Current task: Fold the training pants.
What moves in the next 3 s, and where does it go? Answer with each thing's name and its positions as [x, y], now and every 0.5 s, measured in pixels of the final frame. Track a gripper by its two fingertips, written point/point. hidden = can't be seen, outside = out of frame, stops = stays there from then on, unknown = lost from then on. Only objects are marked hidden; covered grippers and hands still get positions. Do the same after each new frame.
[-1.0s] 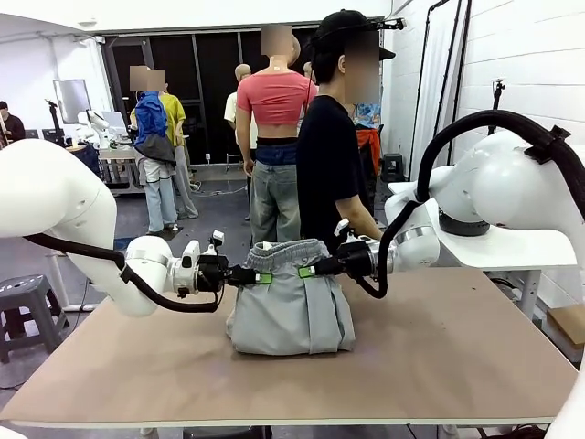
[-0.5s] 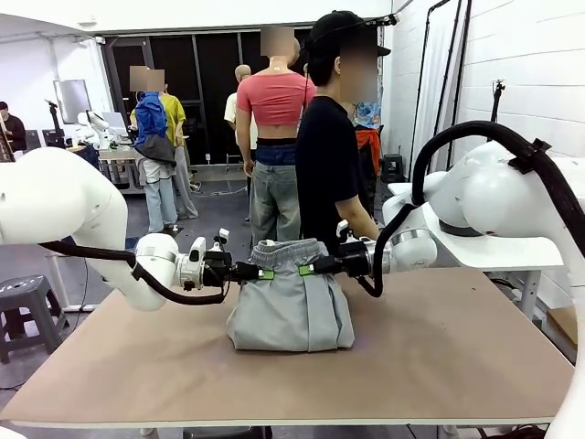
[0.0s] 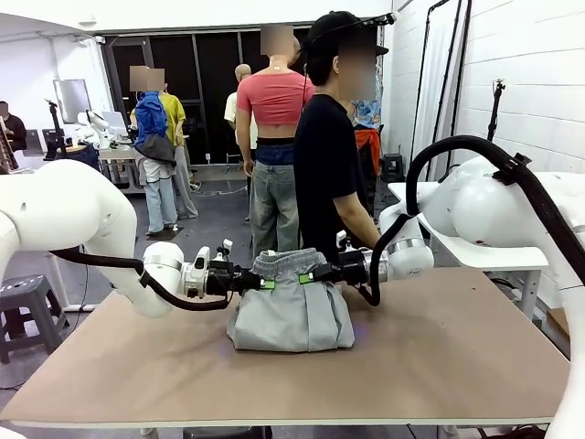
robot's left gripper: [275, 286]/[275, 286] [276, 291]/[275, 292] [275, 290]/[275, 293] [265, 289]/[262, 300] [241, 278]/[233, 296] [231, 269]/[223, 285] [232, 271]/[224, 288]
robot's right gripper: [299, 281]/[298, 280] [299, 286]/[298, 285] [300, 288]/[299, 286] [315, 289]/[310, 280] [339, 280]/[327, 268] [350, 264]/[336, 254] [350, 269]/[336, 259]

